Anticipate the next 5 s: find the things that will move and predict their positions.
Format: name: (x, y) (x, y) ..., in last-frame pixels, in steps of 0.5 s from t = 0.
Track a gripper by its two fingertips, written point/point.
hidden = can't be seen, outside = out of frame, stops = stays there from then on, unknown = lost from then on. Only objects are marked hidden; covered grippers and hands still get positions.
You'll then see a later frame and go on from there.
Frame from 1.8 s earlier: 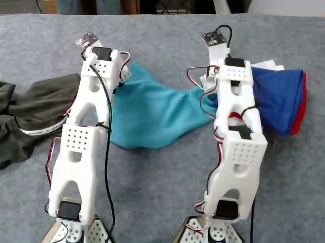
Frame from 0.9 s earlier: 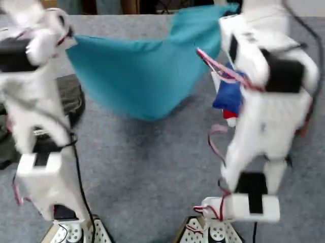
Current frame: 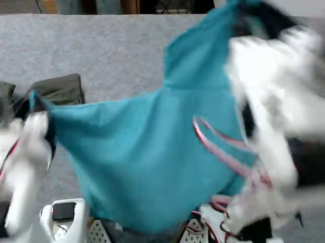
teal T-shirt: (157, 139) (145, 108) (145, 112) (147, 134) (148, 138) (142, 141) (142, 143) (142, 145) (142, 145) stops
left gripper: (30, 94)/(37, 94) (42, 47)/(47, 47) (55, 78)/(59, 78) (73, 126)/(77, 127) (70, 152)/(74, 152) (70, 162)/(74, 163) (65, 165)/(69, 165) (63, 170)/(70, 171) (45, 154)/(62, 156) (40, 138)/(55, 139) (45, 147)/(61, 150)
right gripper: (239, 4)/(249, 3) (175, 4)/(180, 3) (184, 15)/(189, 14) (193, 80)/(197, 79) (209, 127)/(213, 125) (207, 157)/(211, 155) (209, 164)/(213, 162) (212, 167)/(217, 162) (210, 158)/(230, 133) (193, 151)/(211, 135) (178, 162)/(192, 146)

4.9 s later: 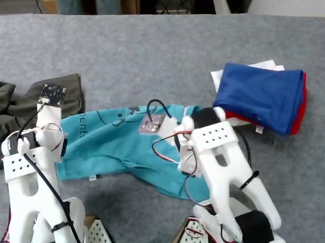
right gripper: (181, 158)/(195, 142) (170, 173)/(182, 156) (166, 177)/(175, 162) (166, 174)/(172, 165) (164, 171)/(167, 167) (158, 175)/(161, 172) (152, 180)/(155, 177) (146, 184)/(149, 181) (142, 190)/(145, 187) (138, 195)/(141, 193) (140, 192)/(143, 189)

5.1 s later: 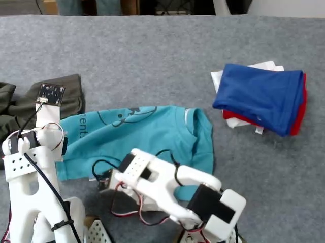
teal T-shirt: (140, 147) (140, 146) (146, 143) (152, 138) (154, 137) (154, 137) (154, 137) (154, 136) (153, 136) (152, 135) (145, 133)
left gripper: (45, 147)/(61, 150) (45, 147)/(61, 150) (20, 121)/(42, 121) (34, 114)/(56, 117) (101, 134)/(119, 143) (135, 156)/(148, 167) (148, 162)/(158, 174) (152, 167)/(156, 172) (152, 164)/(155, 167) (148, 158)/(151, 161) (129, 147)/(133, 150)
right gripper: (140, 190)/(143, 188) (144, 175)/(147, 172) (192, 109)/(195, 105) (204, 77)/(208, 74) (197, 72)/(201, 69) (207, 70)/(211, 67) stops

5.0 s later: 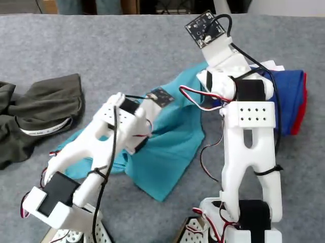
teal T-shirt: (145, 133) (136, 131) (129, 126) (123, 101) (133, 87) (148, 111) (139, 94) (138, 89) (142, 110) (139, 114) (138, 116)
left gripper: (129, 147)/(133, 150) (105, 136)/(109, 138) (71, 118)/(75, 119) (30, 82)/(33, 83) (0, 43)/(2, 46) outside (27, 51)/(32, 51) (48, 58)/(53, 59) (65, 118)/(69, 119) (68, 147)/(72, 148) (56, 146)/(64, 148)
right gripper: (208, 70)/(212, 67) (208, 70)/(212, 67) (208, 68)/(212, 65) (215, 40)/(220, 38) (257, 1)/(267, 0) (264, 2)/(273, 0) (181, 1)/(187, 0) (179, 13)/(183, 12) (188, 67)/(192, 65) (197, 119)/(200, 116) (200, 127)/(207, 120)

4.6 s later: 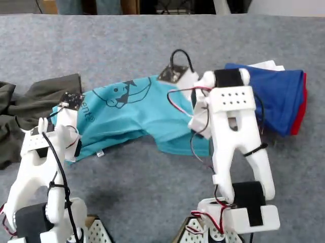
teal T-shirt: (138, 115) (138, 116) (137, 116) (136, 116) (135, 116) (133, 116) stops
dark olive garment: (36, 117) (36, 117) (36, 117) (36, 117) (36, 117) (36, 117) (31, 116) (24, 117) (17, 121) stops
left gripper: (68, 153)/(72, 154) (53, 144)/(62, 147) (39, 135)/(52, 140) (45, 110)/(60, 112) (54, 115)/(66, 113) (44, 105)/(56, 101) (32, 102)/(44, 97) (20, 107)/(30, 102) (3, 112)/(13, 106) (18, 91)/(32, 85) (32, 118)/(45, 113)
right gripper: (199, 130)/(202, 126) (201, 126)/(208, 118) (202, 123)/(213, 110) (188, 96)/(201, 84) (178, 91)/(191, 81) (181, 87)/(194, 78) (186, 79)/(198, 71) (184, 71)/(198, 63) (180, 62)/(194, 53) (179, 83)/(193, 73) (183, 124)/(194, 108)

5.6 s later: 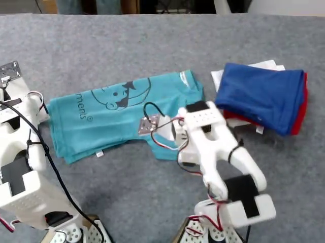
teal T-shirt: (131, 115) (131, 115) (130, 114) (130, 115) (130, 115) (130, 114) (127, 113) stops
right gripper: (184, 153)/(190, 136) (184, 145)/(187, 139) (184, 124)/(188, 112) (180, 141)/(187, 126) (180, 140)/(184, 133) (181, 138)/(184, 132) (176, 121)/(178, 115) (169, 99)/(171, 95) (172, 92)/(178, 84) (178, 84)/(187, 73) (153, 114)/(162, 104)

